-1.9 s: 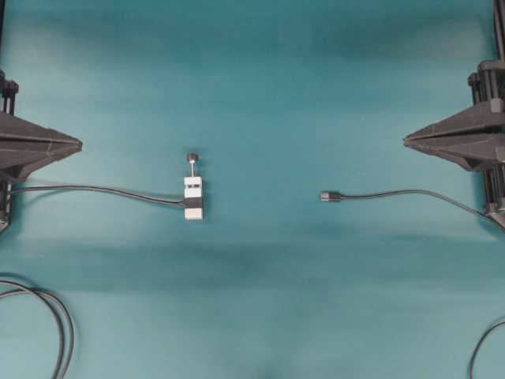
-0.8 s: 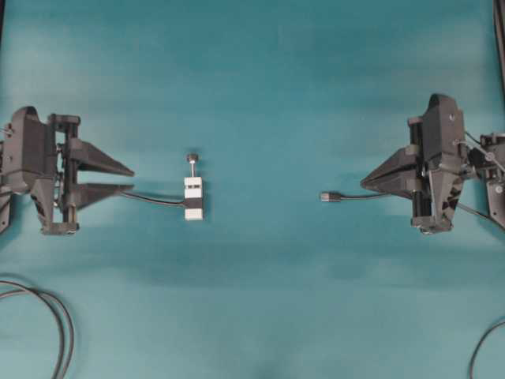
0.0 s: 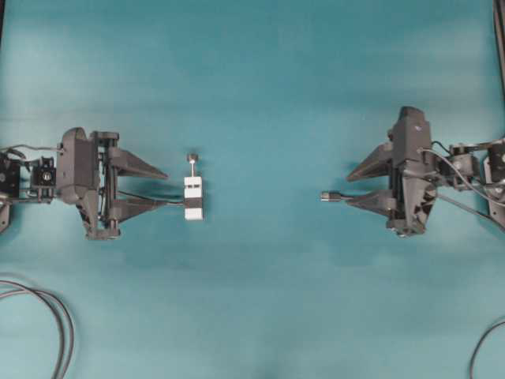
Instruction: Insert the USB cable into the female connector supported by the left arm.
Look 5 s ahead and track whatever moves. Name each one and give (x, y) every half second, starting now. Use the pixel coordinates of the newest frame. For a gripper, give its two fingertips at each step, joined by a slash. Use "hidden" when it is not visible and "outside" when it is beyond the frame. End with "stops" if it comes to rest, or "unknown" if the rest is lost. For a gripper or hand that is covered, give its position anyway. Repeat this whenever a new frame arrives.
black USB cable plug: (331, 197) (331, 197) (331, 197) (331, 197) (330, 196) (321, 195) (300, 194) (279, 194) (255, 195) (232, 198) (222, 200)
robot's left gripper: (169, 172)/(169, 206) (169, 173)/(168, 207) (170, 175)/(170, 209) (170, 176)/(170, 209) (169, 177)/(168, 210) (168, 178)/(168, 211) (176, 183)/(175, 217) (177, 186)/(176, 219) (181, 182)/(180, 215) stops
robot's right gripper: (348, 202)/(350, 171) (338, 204)/(340, 175) (341, 209)/(343, 180) (340, 214)/(341, 188) (343, 209)/(343, 194) (339, 210)/(338, 196) (316, 204)/(315, 189) (285, 200)/(284, 185) (260, 202)/(259, 187) (236, 205)/(234, 191) (224, 208)/(223, 193)

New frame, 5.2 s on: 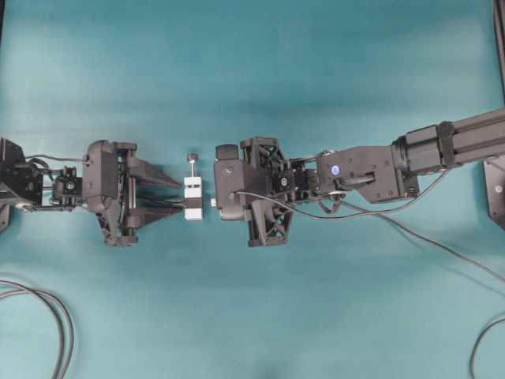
black USB cable plug: (221, 201) (215, 203) (213, 203) (211, 204) stops
robot's right gripper: (223, 208)/(222, 193) (217, 209)/(216, 195) (217, 210)/(215, 195) (213, 210)/(212, 195) (213, 209)/(211, 195) (213, 207)/(212, 193) (212, 206)/(211, 191) (211, 209)/(210, 194) stops

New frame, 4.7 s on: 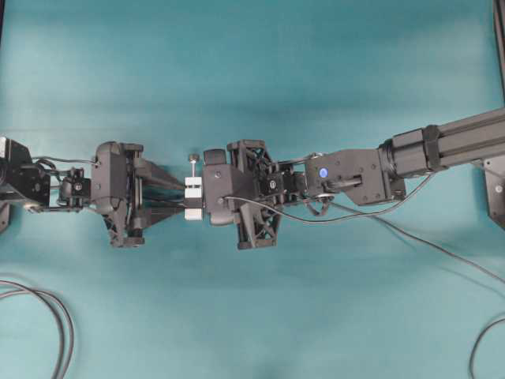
black USB cable plug: (208, 205) (210, 205) (216, 206) (219, 203) (219, 201) (219, 202) (219, 202) (219, 202) (217, 203) (214, 203) (210, 204)
robot's right gripper: (209, 211)/(207, 196) (209, 211)/(207, 196) (211, 212)/(209, 198) (219, 210)/(218, 196) (218, 207)/(216, 193) (218, 209)/(216, 194) (218, 209)/(216, 195) (218, 209)/(216, 194) (217, 210)/(215, 195) (214, 210)/(212, 195) (206, 210)/(204, 196)

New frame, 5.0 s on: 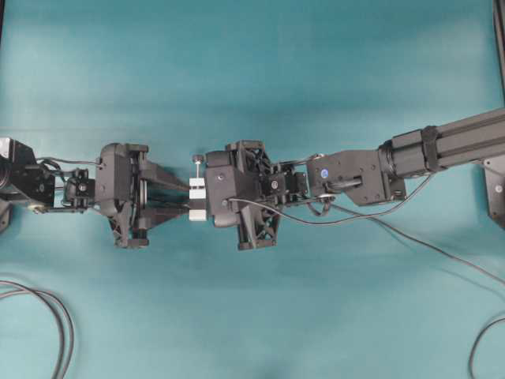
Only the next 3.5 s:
robot's left gripper: (198, 185)/(197, 218) (198, 185)/(197, 218) (197, 185)/(196, 218) (153, 180)/(151, 215) (119, 164)/(116, 202) (88, 162)/(83, 201) (79, 168)/(75, 206) (79, 170)/(75, 207)
robot's right gripper: (206, 210)/(204, 196) (208, 210)/(207, 196) (215, 217)/(214, 173) (270, 206)/(269, 160) (330, 204)/(326, 156) (348, 208)/(344, 160) (372, 210)/(370, 167) (377, 208)/(376, 165)

